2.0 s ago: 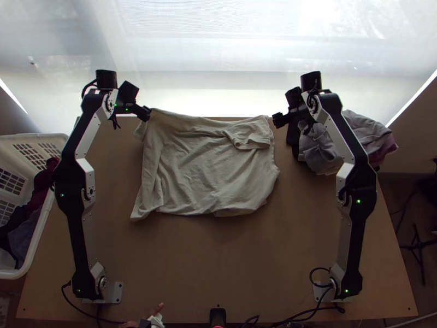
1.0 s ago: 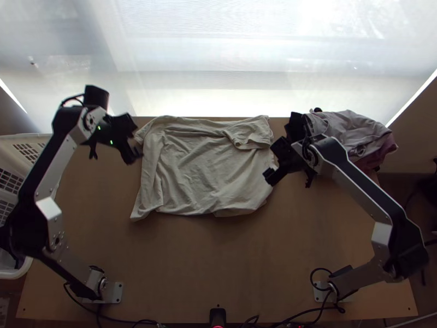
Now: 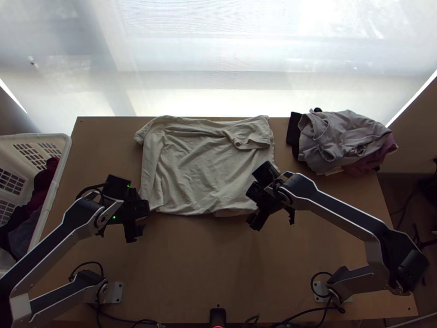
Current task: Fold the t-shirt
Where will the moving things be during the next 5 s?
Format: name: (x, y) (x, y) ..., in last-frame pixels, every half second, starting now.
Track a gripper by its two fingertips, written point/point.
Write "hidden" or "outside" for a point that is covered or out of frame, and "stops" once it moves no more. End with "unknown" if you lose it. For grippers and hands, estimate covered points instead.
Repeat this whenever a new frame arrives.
cream t-shirt: (207, 167) (207, 167) (207, 167) (206, 167) (202, 175) (199, 187) (196, 200) (203, 163) (203, 169) (203, 173) (203, 176)
robot's left gripper: (141, 202)/(144, 226) (139, 199)/(144, 222) (143, 208)/(146, 221) (130, 201)/(130, 201) (102, 191)/(102, 191) (68, 184)/(68, 184) (86, 126)/(86, 126) (121, 104)/(121, 104) (129, 119)/(129, 119) (129, 148)/(129, 148) (124, 149)/(136, 161)
robot's right gripper: (247, 224)/(259, 205) (253, 215)/(265, 197) (252, 209)/(262, 195) (257, 204)/(257, 203) (284, 214)/(284, 213) (334, 215)/(334, 214) (299, 147)/(300, 147) (281, 120)/(281, 120) (272, 128)/(272, 128) (273, 149)/(273, 149) (269, 170)/(282, 160)

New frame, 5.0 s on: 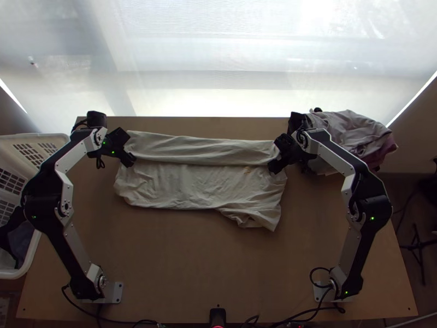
cream t-shirt: (203, 176) (203, 176) (203, 176) (203, 176) (203, 176) (203, 176) (203, 176) (203, 181) (204, 193) (204, 199) (202, 193)
robot's left gripper: (124, 149)/(136, 161) (125, 145)/(138, 157) (127, 189)/(132, 211) (128, 201)/(130, 225) (124, 191)/(128, 213) (125, 193)/(127, 200) (126, 199)/(126, 199) (121, 205)/(121, 205) (113, 215)/(113, 215) (113, 204)/(113, 204) (122, 192)/(122, 192)
robot's right gripper: (269, 170)/(282, 160) (272, 169)/(289, 157) (263, 221)/(276, 201) (263, 239)/(274, 216) (264, 242)/(274, 221) (263, 238)/(270, 222) (262, 224)/(263, 224) (270, 232)/(270, 232) (282, 254)/(282, 254) (280, 224)/(280, 224) (282, 193)/(282, 193)

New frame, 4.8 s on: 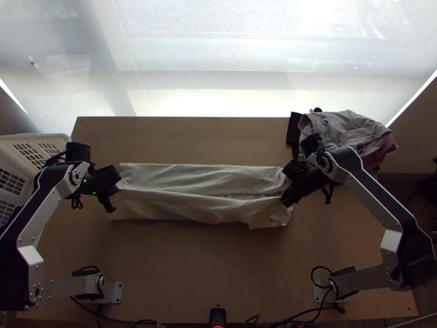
robot's left gripper: (118, 192)/(118, 192) (127, 191)/(127, 191) (121, 173)/(130, 191) (106, 162)/(119, 183) (123, 197)/(127, 208) (140, 202)/(141, 224) (140, 200)/(142, 222) (139, 195)/(143, 216) (141, 190)/(145, 209) (145, 191)/(148, 207) (146, 190)/(147, 191)
robot's right gripper: (280, 201)/(281, 201) (280, 187)/(280, 187) (273, 194)/(287, 183) (280, 185)/(299, 173) (277, 190)/(278, 189) (254, 188)/(254, 188) (249, 188)/(249, 188) (248, 189)/(248, 189) (246, 194)/(246, 194) (245, 199)/(245, 199) (246, 200)/(246, 200)

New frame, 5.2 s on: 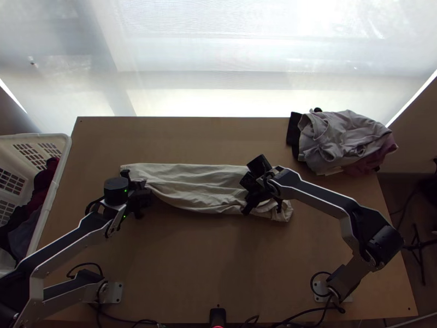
cream t-shirt: (207, 189) (225, 191) (241, 191) (250, 191) (252, 192) stops
robot's left gripper: (147, 184)/(147, 185) (171, 182)/(171, 182) (214, 177)/(213, 178) (261, 183)/(261, 184) (284, 195)/(270, 204) (279, 191)/(260, 204) (273, 194)/(255, 211) (264, 188)/(250, 208) (229, 175)/(230, 178) (216, 193)/(216, 193) (221, 198)/(221, 198)
robot's right gripper: (246, 200)/(246, 200) (254, 184)/(254, 184) (304, 169)/(304, 169) (327, 180)/(327, 180) (339, 184)/(339, 184) (340, 184)/(340, 184) (335, 184)/(335, 184) (333, 183)/(333, 183) (310, 181)/(310, 181) (263, 180)/(263, 180) (241, 182)/(241, 182)

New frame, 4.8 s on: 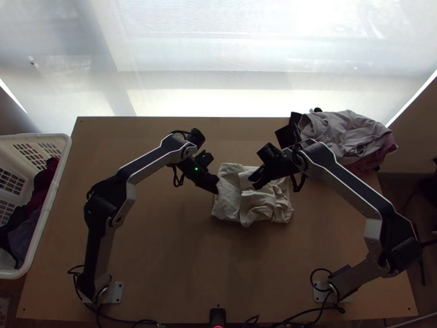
cream t-shirt: (253, 194) (253, 194) (253, 195) (254, 193) (257, 193) (261, 193) stops
robot's left gripper: (217, 197)/(217, 197) (223, 196)/(223, 196) (224, 202)/(224, 202) (224, 203)/(224, 203) (223, 203)/(223, 203) (226, 201)/(226, 201) (230, 187)/(230, 187) (238, 184)/(238, 184) (226, 182)/(226, 182) (222, 173)/(230, 176) (191, 134)/(207, 140)
robot's right gripper: (247, 180)/(247, 180) (237, 192)/(237, 192) (238, 200)/(238, 200) (253, 199)/(253, 199) (297, 197)/(297, 197) (324, 191)/(324, 191) (285, 183)/(285, 183) (263, 177)/(263, 177) (284, 172)/(284, 172) (306, 167)/(310, 164) (276, 205)/(290, 184)

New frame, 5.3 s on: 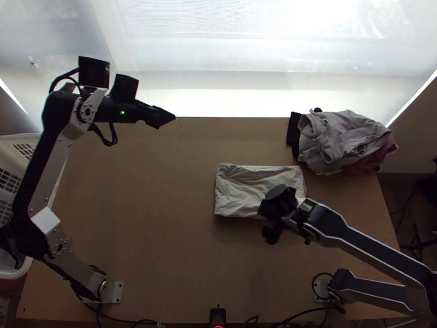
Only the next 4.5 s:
cream t-shirt: (263, 193) (263, 193) (263, 193) (263, 193) (264, 191) (263, 161) (288, 100) (308, 83) (329, 104) (351, 125)
robot's left gripper: (159, 113)/(177, 120) (101, 98)/(123, 102) (71, 108)/(96, 110) (67, 116)/(91, 117) (67, 118)/(90, 119) (62, 120)/(85, 117) (63, 126)/(85, 122) (61, 127)/(83, 123) (60, 126)/(83, 122) (65, 126)/(87, 123)
robot's right gripper: (262, 224)/(272, 199) (240, 233)/(247, 209) (230, 223)/(236, 202) (232, 208)/(236, 189) (235, 187)/(236, 185) (251, 123)/(252, 122) (287, 62)/(288, 61) (328, 43)/(330, 42) (384, 91)/(386, 90) (385, 145)/(408, 144)

